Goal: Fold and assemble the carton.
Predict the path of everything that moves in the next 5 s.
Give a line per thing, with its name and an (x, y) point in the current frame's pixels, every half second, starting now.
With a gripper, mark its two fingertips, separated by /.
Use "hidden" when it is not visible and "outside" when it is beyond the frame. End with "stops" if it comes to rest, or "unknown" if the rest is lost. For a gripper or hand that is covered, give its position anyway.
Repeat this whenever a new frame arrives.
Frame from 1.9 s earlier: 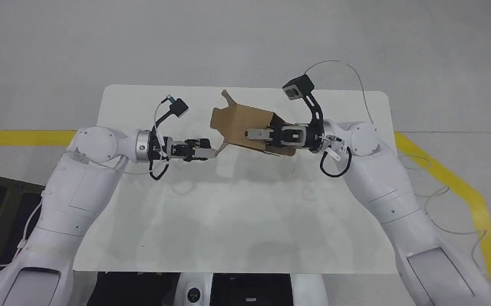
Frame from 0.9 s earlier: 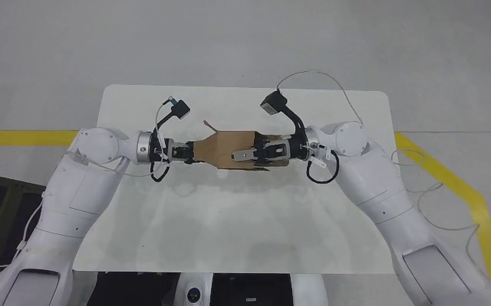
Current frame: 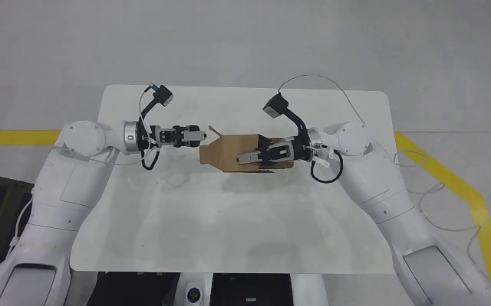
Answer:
brown cardboard carton: (242, 154) (233, 165) (233, 162) (236, 150) (239, 148) (244, 144) (245, 144) (244, 144) (243, 147) (241, 149) (235, 152)
robot's left gripper: (201, 135)/(204, 136) (200, 135)/(205, 135) (199, 135)/(203, 134) (204, 145)/(209, 148) (206, 148)/(211, 153) (201, 142)/(206, 145) (202, 141)/(209, 148) (196, 137)/(206, 139) (198, 137)/(205, 138) (198, 133)/(203, 132) (205, 143)/(211, 146)
robot's right gripper: (236, 160)/(236, 160) (228, 172)/(228, 172) (228, 169)/(228, 169) (230, 155)/(230, 155) (225, 161)/(225, 161) (239, 147)/(239, 147) (236, 149)/(236, 149) (236, 150)/(236, 150) (236, 150)/(236, 150) (233, 157)/(233, 157) (229, 158)/(229, 158)

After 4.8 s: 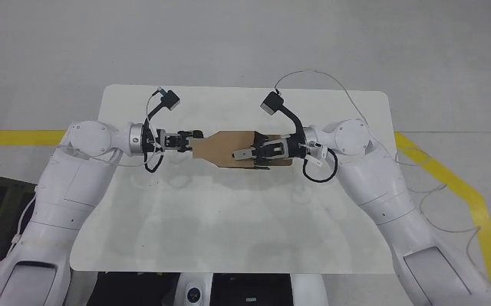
brown cardboard carton: (239, 149) (230, 155) (229, 155) (243, 142) (236, 145) (234, 145) (247, 142) (244, 145) (238, 150) (233, 155) (231, 156)
robot's left gripper: (204, 141)/(209, 143) (207, 144)/(213, 148) (207, 144)/(213, 148) (198, 138)/(204, 139) (205, 143)/(211, 147) (209, 148)/(215, 154) (201, 143)/(205, 146) (197, 140)/(206, 141) (200, 142)/(207, 143) (206, 148)/(212, 151) (209, 150)/(214, 154)
robot's right gripper: (232, 156)/(232, 156) (224, 162)/(224, 162) (222, 162)/(222, 162) (238, 144)/(238, 144) (229, 150)/(229, 150) (224, 152)/(224, 152) (242, 143)/(243, 143) (235, 151)/(235, 151) (229, 157)/(229, 157) (221, 162)/(221, 162) (220, 163)/(220, 163)

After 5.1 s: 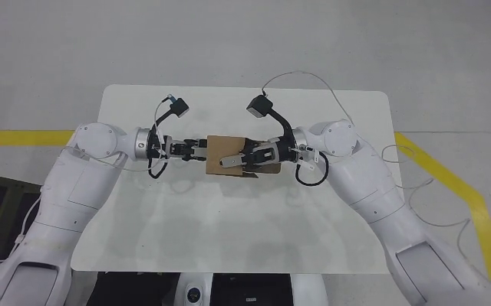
brown cardboard carton: (231, 156) (232, 155) (239, 162) (246, 169) (248, 170) (249, 169) stops
robot's left gripper: (209, 150)/(214, 154) (212, 151)/(216, 155) (200, 138)/(204, 144) (197, 127)/(206, 159) (209, 135)/(216, 179) (219, 144)/(223, 192) (228, 148)/(233, 193) (229, 140)/(237, 182) (234, 142)/(236, 188) (237, 140)/(241, 184) (239, 147)/(242, 190)
robot's right gripper: (220, 163)/(220, 163) (221, 164)/(221, 163) (230, 164)/(230, 164) (233, 171)/(236, 173) (239, 161)/(248, 168) (253, 162)/(259, 167) (271, 168)/(271, 168) (271, 167)/(271, 167) (269, 178)/(269, 178) (270, 196)/(270, 196) (265, 182)/(266, 182)

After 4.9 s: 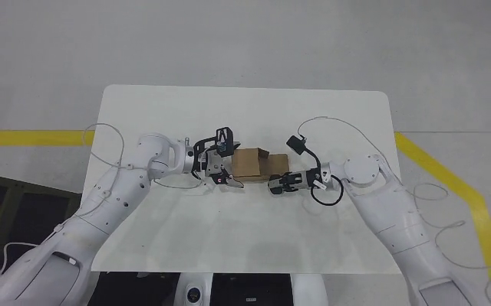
brown cardboard carton: (251, 165) (247, 169) (245, 169) (243, 170) (241, 170) (240, 170) (238, 170) stops
robot's left gripper: (239, 146)/(242, 189) (238, 146)/(242, 189) (238, 146)/(241, 189) (233, 144)/(237, 187) (231, 144)/(235, 186) (231, 145)/(235, 187) (230, 144)/(235, 187) (228, 145)/(232, 187) (227, 145)/(232, 187) (226, 145)/(231, 186) (224, 141)/(231, 182)
robot's right gripper: (267, 185)/(267, 185) (255, 178)/(255, 178) (249, 174)/(249, 174) (254, 178)/(254, 178) (258, 173)/(259, 173) (248, 178)/(248, 178) (244, 176)/(245, 176) (242, 176)/(243, 176) (238, 176)/(238, 176) (241, 173)/(241, 173) (265, 176)/(265, 176)

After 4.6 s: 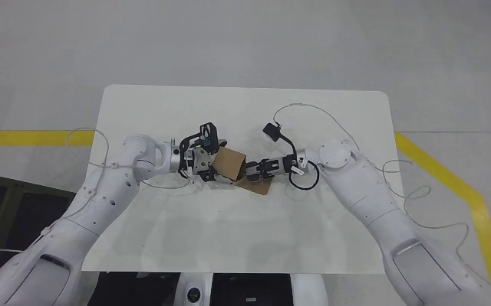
robot's right gripper: (244, 172)/(245, 172) (269, 179)/(270, 179) (263, 184)/(271, 187) (254, 178)/(261, 181) (244, 172)/(251, 174) (242, 165)/(250, 170) (243, 164)/(246, 167) (241, 165)/(243, 168) (242, 166)/(244, 168) stops

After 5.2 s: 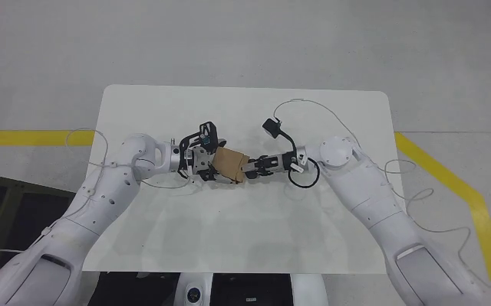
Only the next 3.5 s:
robot's left gripper: (225, 144)/(231, 184) (225, 144)/(231, 184) (225, 144)/(231, 185) (225, 144)/(231, 184) (225, 144)/(231, 184) (223, 140)/(230, 180) (201, 105)/(214, 145) (185, 82)/(202, 124)
robot's right gripper: (241, 168)/(243, 170) (239, 168)/(241, 169) (238, 167)/(243, 169) (241, 178)/(241, 178) (237, 177)/(237, 177) (243, 173)/(244, 173) (262, 149)/(265, 146) (294, 118)/(299, 97)

